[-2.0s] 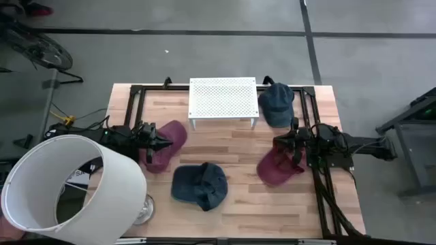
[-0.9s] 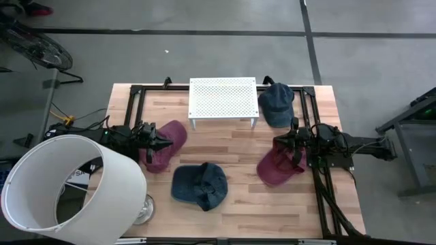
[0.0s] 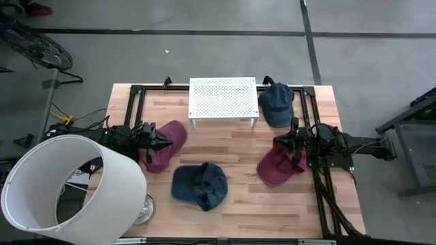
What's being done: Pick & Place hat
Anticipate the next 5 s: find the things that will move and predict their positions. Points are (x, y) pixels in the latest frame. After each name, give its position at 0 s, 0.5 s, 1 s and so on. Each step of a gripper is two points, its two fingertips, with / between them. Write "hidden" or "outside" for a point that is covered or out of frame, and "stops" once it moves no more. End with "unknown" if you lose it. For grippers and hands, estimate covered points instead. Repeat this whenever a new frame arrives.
robot's right gripper: (273, 139)/(273, 139) (273, 139)/(273, 139) (273, 139)/(273, 139) (273, 139)/(273, 139) (273, 139)/(273, 139) (273, 139)/(273, 139) (273, 142)/(273, 142) (274, 150)/(274, 149) (270, 157)/(270, 157) (272, 157)/(271, 155) (271, 157)/(266, 150)

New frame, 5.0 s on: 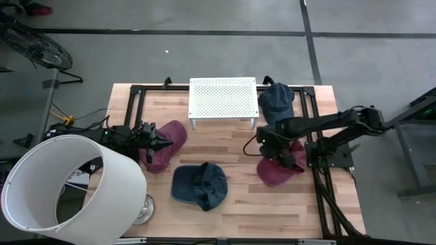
maroon baseball cap: (281, 162) (281, 162) (280, 162) (267, 157) (259, 145) (250, 136) (243, 138) (240, 142) (239, 139) (240, 137) (240, 134)
robot's left gripper: (173, 143)/(173, 143) (173, 143)/(173, 143) (173, 143)/(173, 143) (173, 143)/(173, 143) (173, 143)/(173, 143) (173, 143)/(173, 143) (173, 143)/(173, 143) (173, 143)/(173, 143) (173, 143)/(173, 143) (173, 135)/(173, 135) (171, 131)/(171, 131)
robot's right gripper: (271, 157)/(266, 150) (271, 157)/(267, 151) (269, 155)/(269, 154) (266, 146)/(265, 145) (265, 135)/(265, 134) (259, 129)/(259, 129) (252, 142)/(252, 142) (251, 145)/(251, 144) (251, 147)/(251, 146) (250, 142)/(250, 142) (250, 139)/(250, 139)

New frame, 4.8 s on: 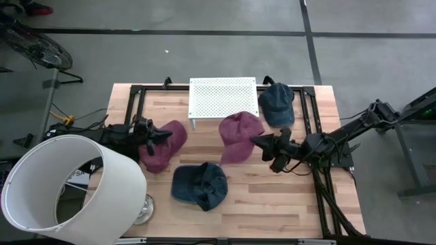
maroon baseball cap: (240, 136) (239, 132) (238, 128) (236, 124) (226, 115) (216, 107) (206, 98) (203, 96) (201, 93) (201, 89) (198, 92)
robot's left gripper: (172, 133)/(172, 133) (171, 127)/(171, 127) (173, 127)/(173, 128) (182, 132)/(181, 134) (186, 132)/(182, 131) (185, 131)/(179, 129) (183, 126)/(176, 124) (179, 120)/(171, 117) (179, 118)/(171, 115) (181, 119)/(173, 117) (179, 116)/(171, 114)
robot's right gripper: (250, 139)/(250, 139) (250, 139)/(250, 139) (250, 139)/(250, 139) (245, 127)/(246, 127) (228, 120)/(228, 120) (214, 109)/(214, 109) (212, 103)/(212, 103) (207, 100)/(207, 100) (208, 96)/(208, 96) (208, 91)/(208, 91) (205, 95)/(205, 95)

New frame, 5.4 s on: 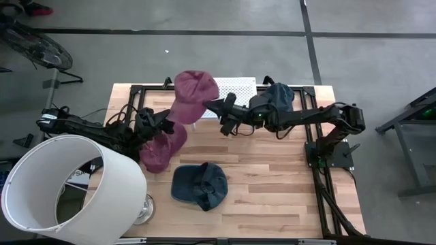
robot's left gripper: (178, 113)/(169, 110) (176, 112)/(173, 111) (176, 114)/(176, 114) (176, 113)/(176, 113) (174, 112)/(174, 112) (176, 114)/(175, 114) (178, 119)/(178, 119) (179, 120)/(179, 120) stops
robot's right gripper: (203, 106)/(203, 106) (203, 107)/(203, 107) (205, 105)/(205, 103) (207, 110)/(208, 104) (208, 114)/(210, 108) (216, 107)/(218, 101) (224, 88)/(226, 82) (210, 90)/(213, 76) (204, 93)/(205, 79) (202, 93)/(203, 80) (199, 90)/(200, 81)

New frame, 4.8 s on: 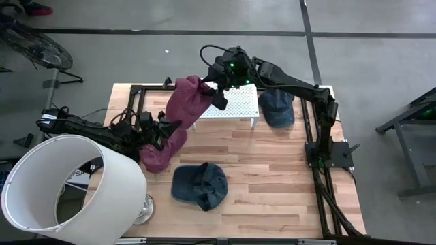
maroon baseball cap: (189, 102) (189, 102) (189, 102) (191, 101) (194, 101) (200, 102) (211, 101) (234, 99) (237, 92) stops
robot's right gripper: (200, 92)/(201, 82) (200, 89)/(201, 84) (203, 85)/(203, 85) (208, 82)/(208, 82) (213, 83)/(213, 83) (220, 88)/(220, 88) (227, 85)/(227, 85) (237, 81)/(237, 81) (245, 74)/(245, 74) (248, 76)/(248, 76) (249, 78)/(249, 78)

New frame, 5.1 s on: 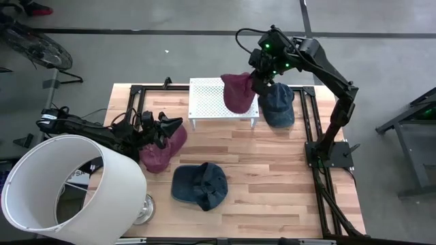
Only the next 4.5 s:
robot's right gripper: (250, 77)/(250, 77) (252, 76)/(252, 76) (256, 81)/(256, 81) (253, 81)/(253, 81) (249, 80)/(249, 80) (243, 74)/(243, 74) (240, 74)/(240, 74) stops

